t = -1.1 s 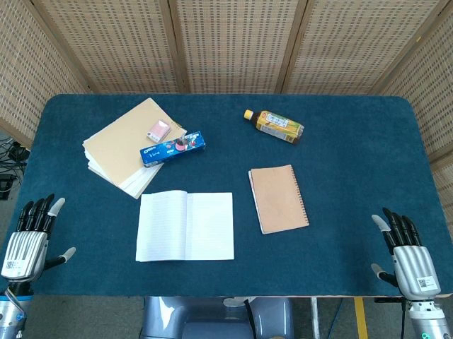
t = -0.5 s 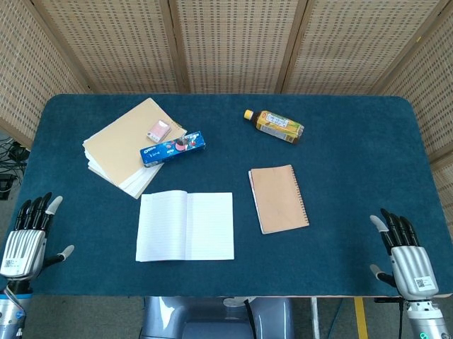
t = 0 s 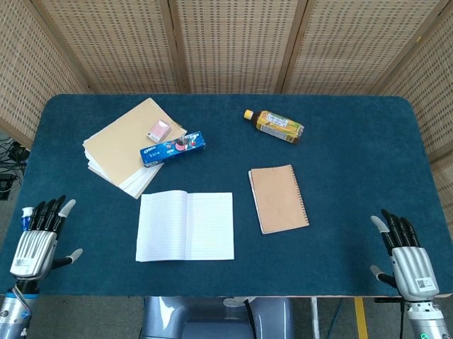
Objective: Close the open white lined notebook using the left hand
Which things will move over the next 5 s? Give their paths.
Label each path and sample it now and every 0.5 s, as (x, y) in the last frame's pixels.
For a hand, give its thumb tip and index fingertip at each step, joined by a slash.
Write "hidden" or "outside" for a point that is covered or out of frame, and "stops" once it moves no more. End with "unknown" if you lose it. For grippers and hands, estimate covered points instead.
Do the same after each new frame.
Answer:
white lined notebook: (185, 226) (185, 226) (185, 226) (185, 226) (185, 226) (185, 226) (186, 223) (189, 219) (197, 219) (203, 221) (207, 222)
left robot hand: (81, 250)/(74, 201) (113, 264)/(120, 218) (135, 267)/(149, 226) (148, 264)/(164, 226) (152, 262)/(167, 225) (155, 264)/(171, 227) (153, 256)/(168, 223) (156, 246)/(171, 217) (165, 241)/(182, 212) (173, 237)/(192, 207) (181, 235)/(201, 204)

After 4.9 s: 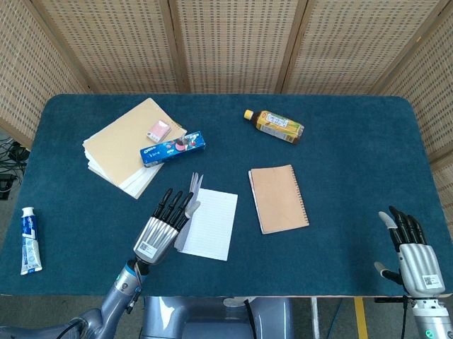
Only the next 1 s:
left robot hand: (180, 234)/(199, 203) (187, 238)/(207, 207) (143, 237)/(154, 198)

